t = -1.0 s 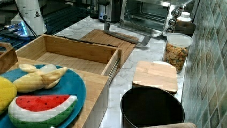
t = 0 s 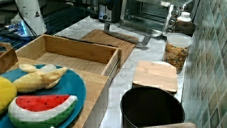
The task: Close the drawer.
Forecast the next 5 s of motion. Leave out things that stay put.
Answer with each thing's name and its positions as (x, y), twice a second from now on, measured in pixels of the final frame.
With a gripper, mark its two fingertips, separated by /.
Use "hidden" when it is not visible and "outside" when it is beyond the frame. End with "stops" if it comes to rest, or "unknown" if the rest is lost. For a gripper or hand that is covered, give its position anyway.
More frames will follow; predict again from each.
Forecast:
wooden drawer: (70, 57) (70, 57) (70, 57) (70, 57) (70, 57) (70, 57) (66, 62) (58, 73) (50, 84) stops
black robot gripper: (109, 10)/(111, 10) (101, 19)/(103, 19) (98, 28)/(100, 28) (95, 36)/(97, 36) (93, 43)/(95, 44) (88, 45)/(90, 45) (84, 49)/(87, 50) (76, 60)/(78, 60) (67, 70)/(70, 71) stops

